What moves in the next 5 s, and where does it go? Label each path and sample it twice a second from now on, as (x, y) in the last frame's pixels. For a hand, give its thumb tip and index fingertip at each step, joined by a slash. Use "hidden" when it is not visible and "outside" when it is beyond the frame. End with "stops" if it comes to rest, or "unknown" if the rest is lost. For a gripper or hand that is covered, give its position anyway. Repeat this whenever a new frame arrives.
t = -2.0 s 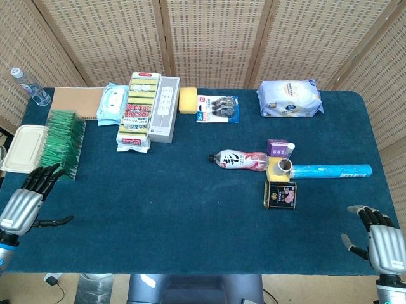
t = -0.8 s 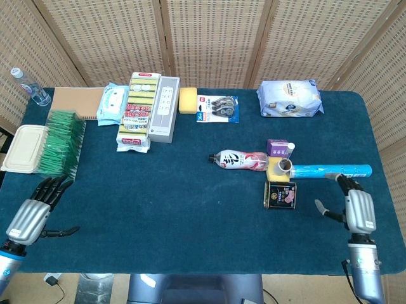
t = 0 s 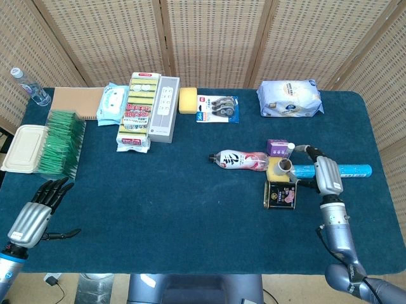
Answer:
clear test tube with white cap: (286, 156) (286, 156) (285, 157) (285, 157) (285, 158) (284, 160) (283, 158) (285, 155) (291, 149) (294, 149) (297, 165)
right hand: (289, 173)/(294, 148) (283, 169)/(289, 147) (280, 166)/(286, 148) (279, 165)/(285, 150) (280, 163)/(285, 152) (278, 162)/(284, 151) (278, 160)/(284, 149) (281, 155)/(287, 144) (287, 153)/(292, 144) (289, 154)/(295, 146) (292, 168)/(298, 160)

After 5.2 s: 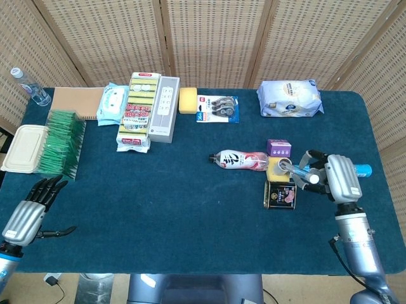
clear test tube with white cap: (299, 172) (299, 178) (307, 180) (310, 179) (311, 181) (311, 188) (305, 194) (305, 190) (307, 184) (300, 173) (290, 154)
right hand: (293, 175)/(300, 167) (292, 181)/(299, 173) (301, 183)/(308, 175) (303, 181)/(311, 175) (302, 181)/(311, 177) (300, 182)/(311, 183) (294, 186)/(305, 187) (293, 182)/(305, 184) (295, 177)/(307, 180) (290, 167)/(300, 168) (282, 151)/(291, 149)

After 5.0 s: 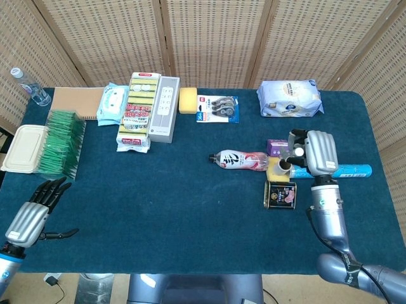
clear test tube with white cap: (290, 154) (295, 155) (294, 158) (292, 159) (289, 160) (284, 160) (282, 160) (283, 159) (285, 160) stops
right hand: (282, 151)/(291, 149) (287, 148)/(296, 149) (288, 151)/(296, 153) (285, 151)/(293, 154) (281, 153)/(290, 155) (276, 153)/(284, 154) (274, 152)/(281, 151) (275, 152)/(282, 150) (278, 153)/(284, 151) (279, 156)/(282, 147) (278, 161)/(281, 141)

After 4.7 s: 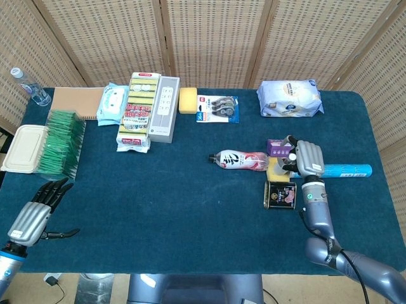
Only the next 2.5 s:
right hand: (279, 158)/(281, 144) (278, 162)/(282, 139) (283, 162)/(289, 135) (296, 161)/(306, 134) (314, 198)/(321, 164) (323, 231)/(331, 197)

